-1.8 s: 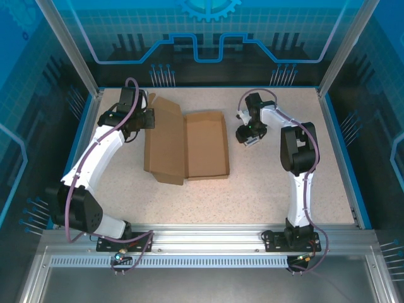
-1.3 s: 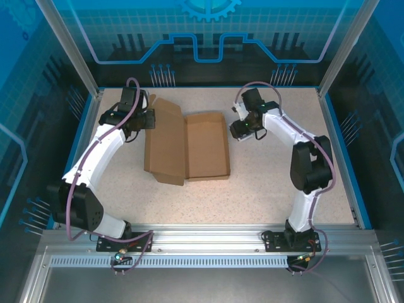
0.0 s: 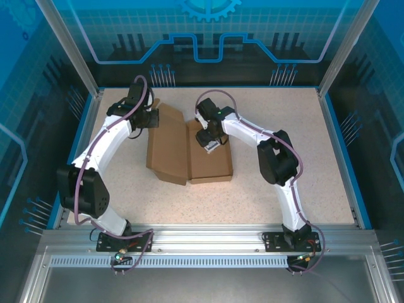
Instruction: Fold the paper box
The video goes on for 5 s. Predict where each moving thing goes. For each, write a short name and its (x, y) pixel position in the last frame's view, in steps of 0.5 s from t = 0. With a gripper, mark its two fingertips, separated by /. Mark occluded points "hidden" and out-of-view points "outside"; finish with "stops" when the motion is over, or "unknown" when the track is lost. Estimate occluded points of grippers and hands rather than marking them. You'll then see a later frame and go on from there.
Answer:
brown cardboard box: (187, 146) (190, 146) (198, 146) (204, 144) (203, 143) (203, 142) (203, 140) (204, 138) (207, 131) (209, 126) (209, 126)
deck of playing cards: (211, 145) (211, 145) (220, 146) (228, 148) (230, 149) (229, 149) (229, 149) (229, 149) (226, 150) stops
robot's left gripper: (150, 120)/(151, 120) (151, 120)/(152, 120) (165, 117)/(166, 117) (181, 104)/(191, 105) (164, 104)/(180, 107) (156, 120)/(173, 122) (149, 121)/(167, 122) (142, 122)/(161, 122) (138, 127)/(157, 127) (144, 139)/(161, 137) (149, 134)/(166, 132)
robot's right gripper: (203, 142)/(216, 134) (206, 141)/(219, 133) (222, 141)/(236, 134) (238, 137)/(252, 132) (226, 142)/(240, 136) (229, 168)/(245, 161) (231, 188)/(247, 183) (216, 190)/(230, 185) (195, 189)/(208, 184) (189, 187)/(201, 180) (217, 133)/(233, 128)

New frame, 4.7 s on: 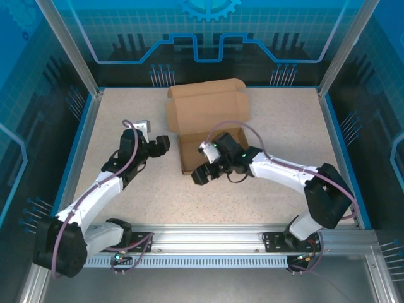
robot's left gripper: (149, 140)/(165, 138) (148, 126)/(165, 123) (156, 108)/(168, 107) (164, 105)/(169, 105) (164, 107)/(171, 106) (166, 108)/(169, 108) (168, 107)/(168, 107) (169, 101)/(169, 101) (170, 102)/(171, 102) (167, 109)/(171, 109) (159, 108)/(169, 107)
robot's right gripper: (194, 178)/(206, 170) (231, 110)/(247, 108) (237, 97)/(250, 95) (238, 96)/(243, 95) (237, 98)/(245, 96) (239, 97)/(242, 96) (239, 97)/(239, 97) (237, 92)/(237, 92) (237, 90)/(237, 90) (235, 96)/(236, 96) (234, 98)/(234, 98)

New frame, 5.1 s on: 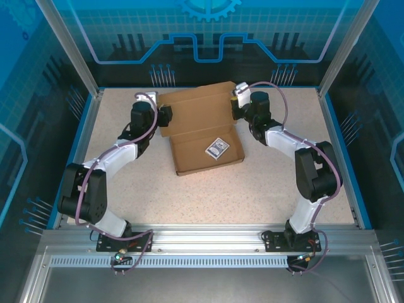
brown cardboard box: (202, 128) (202, 127) (203, 127) (203, 127) (203, 127) (204, 126) (201, 124) (200, 127) (200, 131) (201, 135) (204, 138)
robot's left gripper: (157, 108)/(168, 108) (161, 111)/(165, 111) (164, 112)/(164, 112) (165, 110)/(165, 110) (166, 110)/(166, 110) (167, 110)/(167, 110) (163, 107)/(163, 107) (162, 109)/(163, 109) (161, 117)/(162, 117) (163, 123)/(164, 122) (166, 129)/(167, 129)
robot's right gripper: (233, 99)/(233, 98) (233, 98)/(233, 98) (229, 100)/(233, 98) (238, 95)/(249, 89) (232, 101)/(241, 94) (235, 99)/(235, 99) (231, 96)/(231, 95) (230, 101)/(230, 101) (228, 104)/(228, 104) (230, 108)/(230, 108) (232, 111)/(232, 111)

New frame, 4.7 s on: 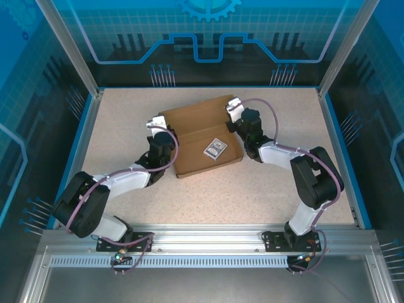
brown cardboard box: (202, 136) (205, 139) (206, 142) (207, 144) (207, 145) (206, 146) (205, 149) (205, 152) (204, 155) stops
deck of playing cards: (215, 149) (217, 151) (219, 153) (220, 155) (220, 156) (220, 158) (219, 160) (218, 162) stops
robot's left gripper: (164, 125)/(165, 125) (167, 131)/(168, 131) (171, 136)/(172, 136) (171, 138)/(173, 138) (171, 139)/(173, 139) (171, 140)/(173, 139) (172, 141)/(174, 141) (170, 142)/(173, 142) (169, 144)/(173, 144) (169, 145)/(173, 145) (166, 146)/(176, 145)
robot's right gripper: (230, 109)/(230, 109) (233, 113)/(233, 113) (236, 117)/(236, 117) (238, 120)/(238, 120) (238, 121)/(238, 121) (238, 120)/(238, 120) (239, 126)/(239, 126) (239, 132)/(239, 132) (239, 136)/(239, 136) stops

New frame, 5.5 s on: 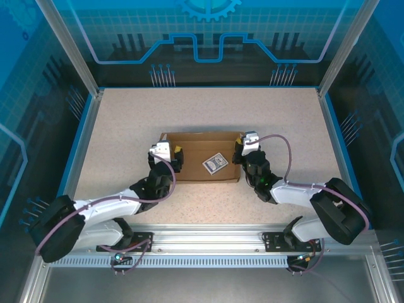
robot's left gripper: (160, 148)/(176, 147) (154, 147)/(172, 147) (143, 130)/(163, 128) (152, 119)/(171, 118) (158, 126)/(176, 126) (160, 131)/(177, 131) (161, 135)/(177, 135) (162, 142)/(177, 141) (162, 147)/(178, 147) (167, 154)/(183, 155) (170, 156)/(186, 159)
robot's right gripper: (239, 140)/(239, 140) (239, 140)/(239, 140) (239, 139)/(239, 139) (239, 140)/(239, 140) (239, 140)/(239, 140) (238, 140)/(238, 140) (238, 141)/(238, 141) (237, 149)/(239, 148) (239, 150)/(245, 148) (248, 143)/(258, 141) (237, 136)/(248, 133)

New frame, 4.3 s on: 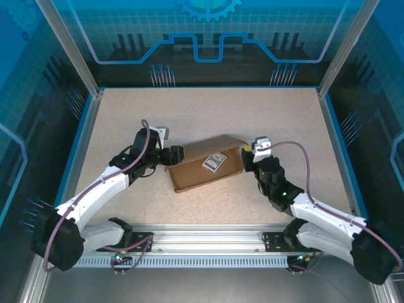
robot's left gripper: (165, 151)/(181, 151) (169, 155)/(185, 157) (173, 160)/(189, 163) (174, 166)/(189, 169) (174, 165)/(190, 168) (172, 153)/(189, 156) (162, 146)/(181, 147) (165, 146)/(183, 146) (166, 140)/(184, 140) (170, 144)/(187, 144) (171, 152)/(185, 153)
robot's right gripper: (246, 145)/(254, 144) (243, 133)/(255, 129) (236, 145)/(246, 141) (234, 152)/(244, 150) (233, 150)/(243, 149) (228, 146)/(240, 141) (224, 156)/(238, 150) (222, 149)/(237, 144) (225, 143)/(240, 138) (226, 167)/(240, 165) (217, 168)/(229, 169)

